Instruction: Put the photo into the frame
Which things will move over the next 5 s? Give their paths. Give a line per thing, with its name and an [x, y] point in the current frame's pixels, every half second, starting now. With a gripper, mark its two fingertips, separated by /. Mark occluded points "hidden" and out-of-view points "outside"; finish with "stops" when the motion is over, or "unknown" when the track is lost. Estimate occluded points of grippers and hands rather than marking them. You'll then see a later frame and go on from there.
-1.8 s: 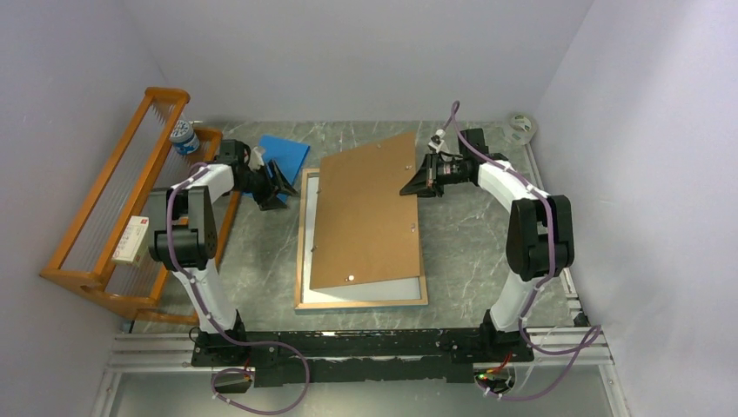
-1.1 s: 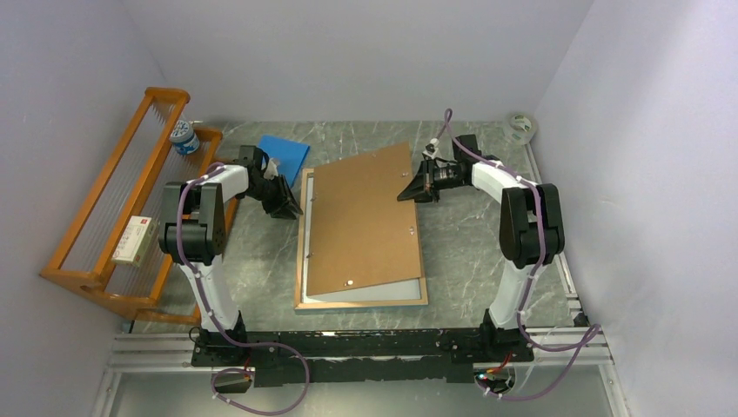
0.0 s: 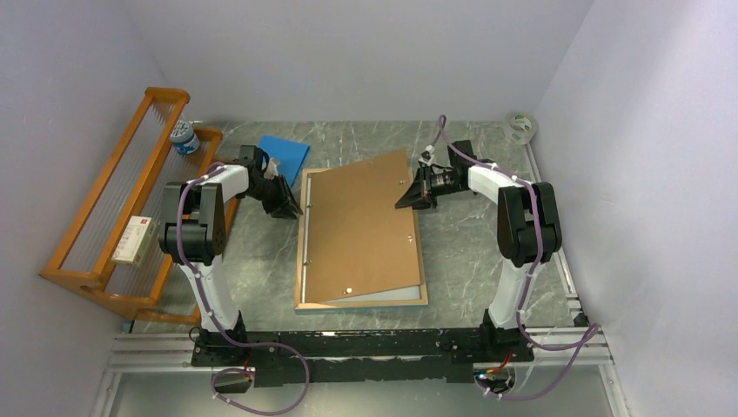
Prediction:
robot's right gripper: [396, 207]/[396, 207] [394, 208]/[395, 209] [391, 207]/[395, 212] [387, 207]/[399, 219] [391, 214]/[411, 226] [392, 217]/[414, 225] [397, 217]/[425, 222] [401, 222]/[419, 225] [395, 231]/[411, 235] [398, 223]/[415, 228] [406, 222]/[428, 226]

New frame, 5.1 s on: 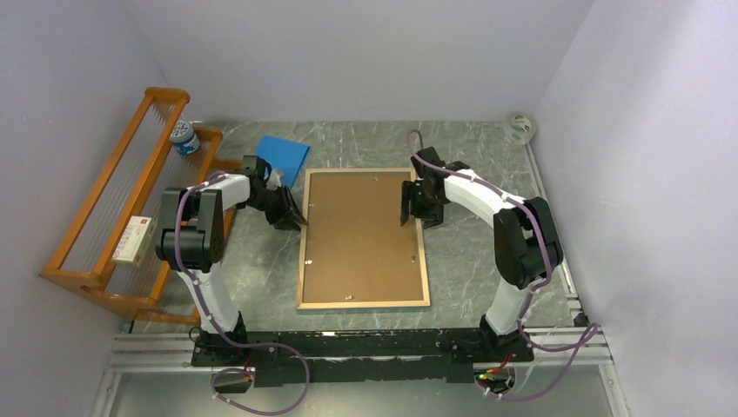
robot's right gripper: [403, 224]/[423, 227] [383, 224]/[400, 226] [412, 242]/[436, 243] [416, 253]/[436, 254] [423, 254]/[434, 254] [425, 254]/[433, 255] [423, 253]/[437, 256] [428, 255]/[432, 256] [419, 241]/[439, 244] [409, 198]/[430, 204] [412, 199]/[433, 205]

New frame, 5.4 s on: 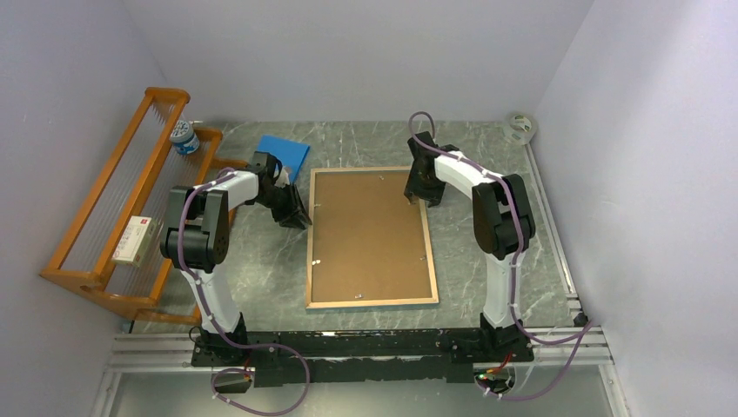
robot's right gripper: [413, 200]/[429, 205] [418, 204]/[426, 206] [420, 204]/[427, 205] [420, 204]/[433, 205] [420, 207]/[434, 207] [421, 206]/[426, 206] [420, 204]/[430, 204] [392, 182]/[398, 183] [374, 180]/[379, 182] [380, 175]/[384, 176] [379, 172]/[384, 173]

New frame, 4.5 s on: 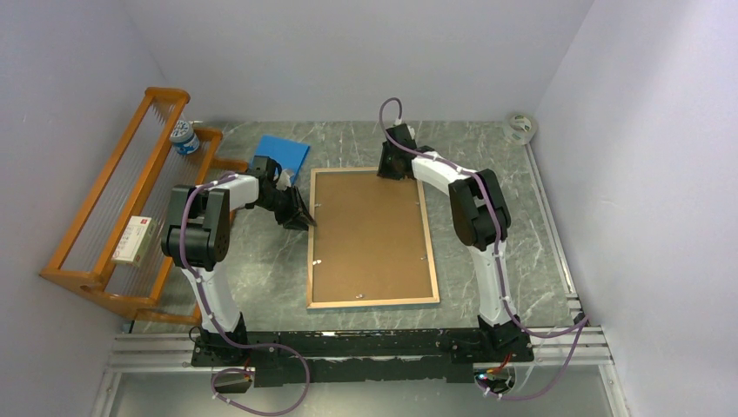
robot's right gripper: [380, 174]/[385, 176] [379, 172]/[384, 173] [377, 171]/[383, 174] [376, 170]/[381, 173] [365, 177]/[372, 181] [327, 197]/[331, 199] [338, 211]/[343, 212] [355, 262]/[364, 261] [356, 282]/[361, 280] [357, 293]/[360, 292] [355, 296]/[359, 295]

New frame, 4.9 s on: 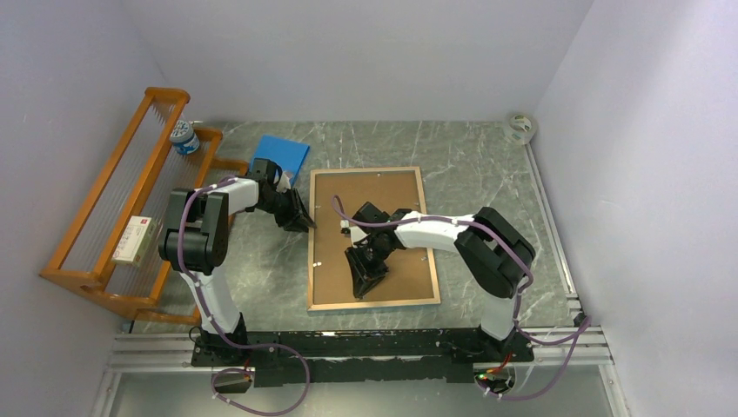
brown backing board: [370, 237] [370, 239] [370, 240] [370, 241] [371, 241] [373, 243] [383, 249] [383, 249] [383, 249] [382, 246] [380, 235]
wooden picture frame: [370, 237] [370, 239] [370, 240] [370, 241] [371, 241] [373, 243] [383, 249] [383, 249] [383, 249] [382, 246] [380, 235]
robot's left gripper: [310, 230]/[315, 227] [311, 231]/[315, 228] [311, 232]/[315, 229] [298, 248]/[316, 235] [301, 278]/[319, 267] [309, 287]/[316, 283] [312, 287]/[317, 283] [311, 277]/[325, 268] [312, 257]/[332, 246] [317, 245]/[333, 238] [320, 235]/[335, 229]
robot's right gripper: [355, 296]/[359, 294] [357, 299]/[359, 298] [353, 300]/[358, 299] [359, 294]/[366, 292] [357, 303]/[362, 302] [359, 306]/[362, 305] [356, 313]/[359, 312] [373, 271]/[383, 270] [434, 240]/[458, 250] [425, 250]/[441, 256] [425, 225]/[441, 230]

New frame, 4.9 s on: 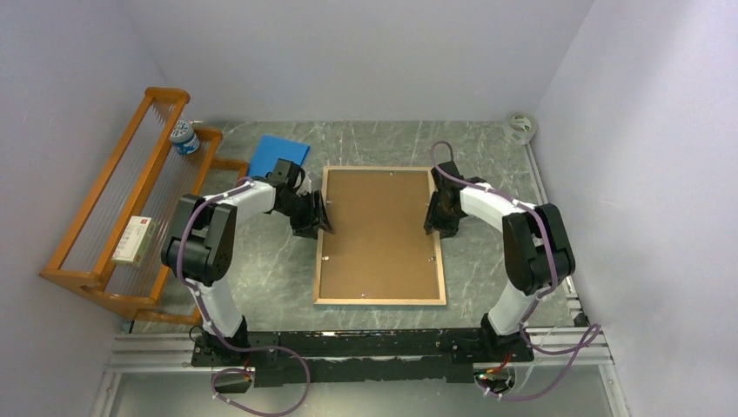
robot's left gripper: [320, 237]/[333, 232] [315, 234]/[335, 228] [319, 235]/[337, 229] [320, 236]/[336, 230] [320, 236]/[336, 230] [314, 235]/[333, 228] [312, 235]/[331, 227] [312, 235]/[331, 227] [312, 235]/[331, 228] [312, 235]/[331, 228] [294, 227]/[314, 218]
robot's right gripper: [427, 232]/[439, 236] [432, 230]/[454, 239] [433, 244]/[450, 251] [437, 251]/[444, 254] [437, 248]/[448, 252] [431, 213]/[447, 217] [426, 199]/[440, 201] [426, 200]/[439, 201] [431, 201]/[437, 202] [431, 200]/[440, 201] [409, 188]/[425, 191]

